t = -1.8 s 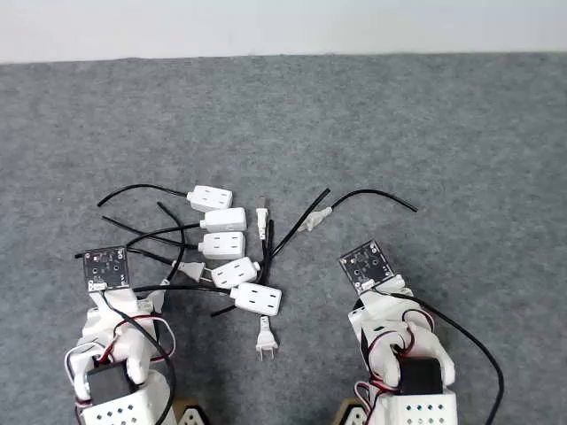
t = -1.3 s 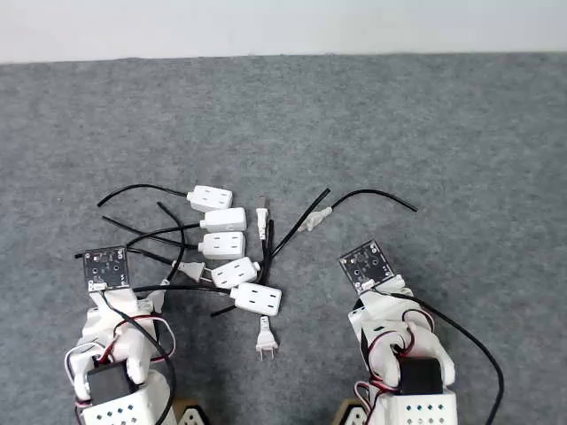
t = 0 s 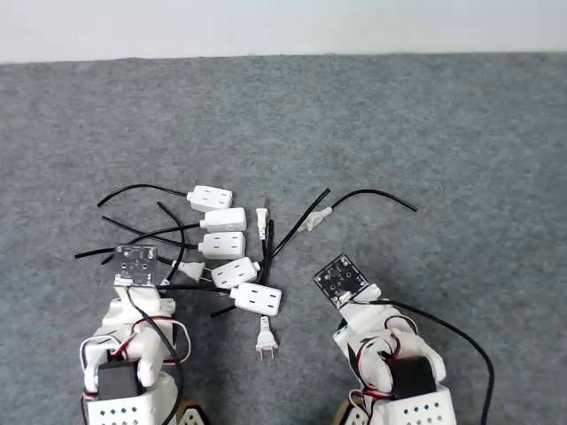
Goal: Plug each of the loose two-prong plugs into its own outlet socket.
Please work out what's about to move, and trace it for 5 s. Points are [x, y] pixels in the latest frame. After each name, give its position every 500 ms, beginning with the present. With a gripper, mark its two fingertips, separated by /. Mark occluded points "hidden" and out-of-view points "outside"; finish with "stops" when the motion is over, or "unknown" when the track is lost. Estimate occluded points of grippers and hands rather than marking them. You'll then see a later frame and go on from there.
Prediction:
white outlet socket with black cord: [243, 297] [243, 297] [243, 297] [243, 297] [243, 297] [243, 297] hidden [268, 276] [299, 285] [326, 296] [328, 298]
left gripper: [147, 302]/[156, 302] [131, 270]/[141, 268] [127, 267]/[138, 265] [147, 270]/[182, 267] [210, 278]/[289, 259] [221, 296]/[287, 282] [240, 299]/[278, 295] [260, 296]/[283, 305] [295, 301]/[311, 319] [319, 305]/[337, 328] [301, 302]/[336, 315]
right gripper: [344, 319]/[351, 313] [344, 319]/[351, 313] [377, 274]/[385, 272] [376, 267]/[392, 264] [372, 277]/[396, 272] [372, 277]/[396, 272] [371, 277]/[395, 272] [371, 277]/[395, 272] [400, 274]/[424, 273] [423, 273]/[446, 275] [422, 274]/[445, 275]

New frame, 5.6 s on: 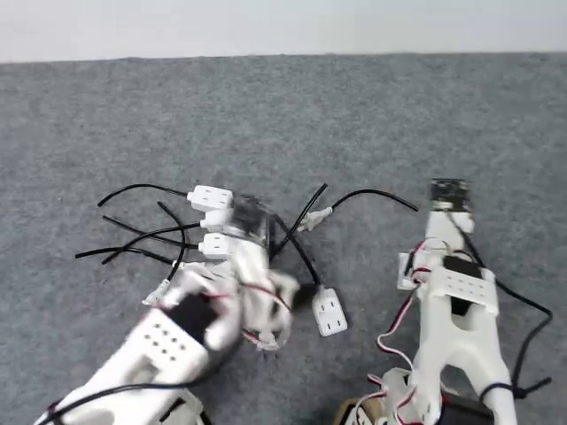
white two-prong plug with black cord: [266, 303] [266, 303] [266, 303] [267, 303] [269, 303] hidden hidden [401, 269] [399, 269] hidden hidden
left gripper: [257, 296]/[319, 289] [168, 286]/[218, 270] [115, 280]/[156, 257] [118, 279]/[158, 254] [141, 277]/[184, 261] [200, 281]/[261, 278] [252, 291]/[307, 289] [304, 301]/[353, 301] [308, 302]/[341, 307] [296, 293]/[323, 301] [273, 275]/[301, 286]
right gripper: [415, 274]/[439, 274] [324, 296]/[349, 286] [265, 315]/[289, 299] [257, 323]/[277, 309] [283, 311]/[293, 306] [364, 275]/[374, 272] [380, 277]/[390, 275] [396, 280]/[407, 279] [393, 280]/[404, 279] [389, 277]/[400, 276] [384, 273]/[395, 271]

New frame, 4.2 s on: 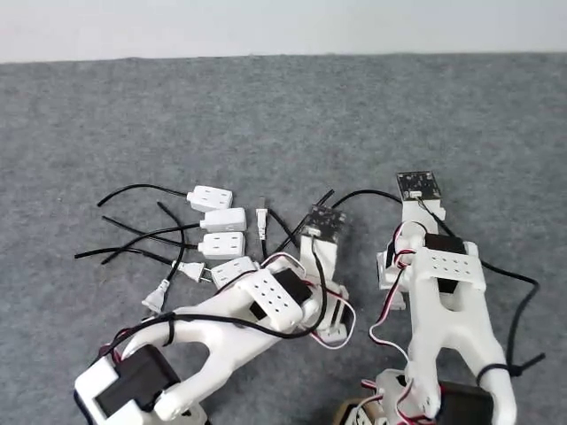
white two-prong plug with black cord: [399, 269] hidden hidden hidden [320, 238] [324, 240] [344, 227] [324, 226] [309, 240] [316, 255] [322, 271]
left gripper: [310, 303]/[337, 310] [287, 286]/[315, 295] [264, 269]/[292, 280] [244, 257]/[272, 270] [242, 267]/[261, 282] [247, 268]/[266, 282] [238, 261]/[259, 274] [251, 264]/[270, 279] [251, 273]/[270, 288] [237, 270]/[257, 285] [223, 268]/[244, 282]
right gripper: [392, 280]/[403, 279] [387, 275]/[398, 274] [382, 271]/[393, 269] [367, 269]/[378, 265] [321, 274]/[331, 268] [321, 270]/[332, 265] [340, 254]/[350, 249] [322, 259]/[333, 254] [307, 272]/[317, 266] [307, 282]/[317, 276] [307, 291]/[317, 285]

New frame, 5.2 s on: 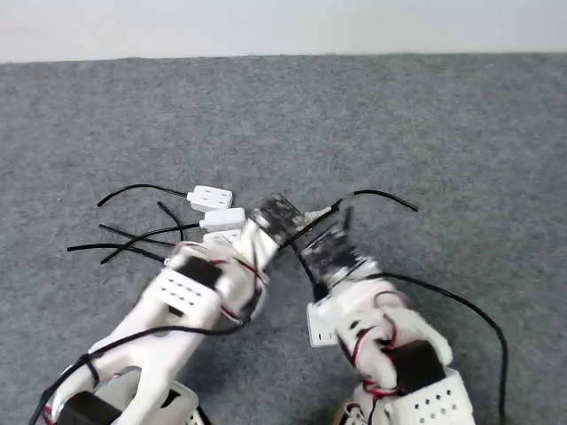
white outlet socket with black cord: [322, 307] [317, 305] [317, 302] [312, 282] [308, 262] [304, 246] stops
white two-prong plug with black cord: [337, 267] [394, 245] [394, 245] [394, 245] [394, 245] [394, 245] [394, 245] [384, 244] [342, 246] [310, 244] [308, 241]
white two-prong plug with black cord: [344, 205] [344, 205] [344, 205] [344, 198] [344, 190] [345, 183] stops
white two-prong plug with black cord: [152, 257] [152, 257] [152, 257] [152, 257] [152, 257] [152, 257] [152, 257] [152, 257] [145, 254] [141, 252] [141, 252]
left gripper: [236, 275]/[259, 292] [299, 322]/[363, 347] [302, 314]/[341, 324] [298, 293]/[333, 300] [294, 273]/[325, 277] [291, 255]/[319, 257] [289, 256]/[341, 262] [262, 262]/[306, 270] [215, 266]/[239, 273] [196, 267]/[215, 272] [196, 267]/[215, 272]
right gripper: [318, 284]/[329, 279] [371, 259]/[382, 256] [371, 259]/[382, 256] [371, 259]/[382, 256] [371, 259]/[382, 256] [371, 259]/[382, 256] [371, 259]/[382, 256] [360, 257]/[371, 254] [322, 263]/[332, 258] [299, 268]/[309, 261] [297, 265]/[307, 258]

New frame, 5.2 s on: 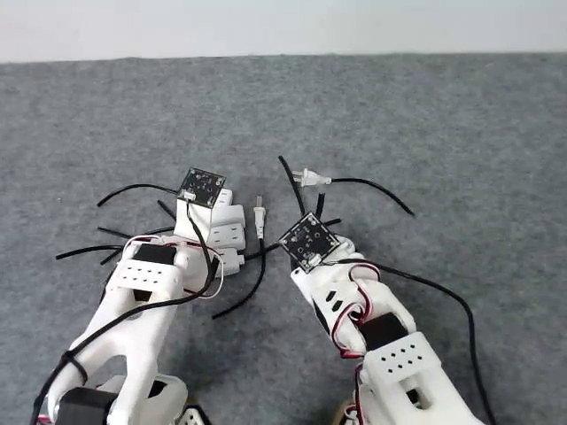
white outlet socket with black cord: [303, 244] [305, 243] [307, 243] [307, 243] [318, 238] [346, 226] [374, 215] hidden hidden hidden hidden
white two-prong plug with black cord: [311, 242] [315, 244] [316, 243] [315, 234] [332, 223] [366, 213] [401, 203] [534, 246] hidden hidden hidden
white outlet socket with black cord: [237, 259] [237, 259] [237, 259] [237, 259] [237, 258] [237, 258] [237, 258] [237, 258] [237, 258] [242, 257] [251, 256]
left gripper: [196, 267]/[215, 272] [196, 267]/[215, 272] [196, 267]/[215, 272] [196, 267]/[215, 272] [192, 266]/[212, 270] [184, 263]/[204, 267] [175, 260]/[196, 263] [174, 259]/[194, 262] [180, 261]/[200, 266] [193, 259]/[211, 270] [210, 255]/[224, 275]
right gripper: [296, 263]/[307, 256] [297, 263]/[308, 256] [298, 262]/[309, 255] [301, 256]/[312, 250] [313, 250]/[324, 246] [341, 241]/[352, 237] [369, 231]/[381, 229] [516, 281]/[525, 287] outside outside outside

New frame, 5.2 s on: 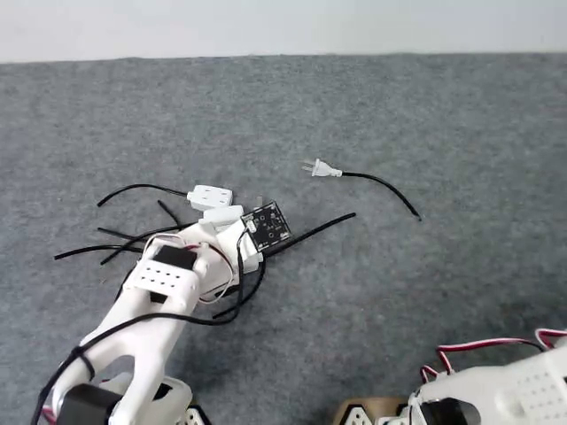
white outlet socket with black cord: [254, 256] [256, 251] [258, 246] [260, 241] [288, 260] [293, 271] stops
left gripper: [217, 253]/[229, 277] [226, 254]/[243, 272] [235, 255]/[256, 267] [244, 256]/[269, 262] [272, 284]/[297, 290] [275, 291]/[330, 300] [247, 288]/[329, 297] [215, 266]/[281, 268] [209, 251]/[247, 254] stops
right gripper: outside outside outside outside outside [560, 294]/[565, 308] [505, 230]/[524, 246] [419, 183]/[447, 186] [356, 172]/[384, 163] [355, 167]/[376, 164] [353, 163]/[368, 166]

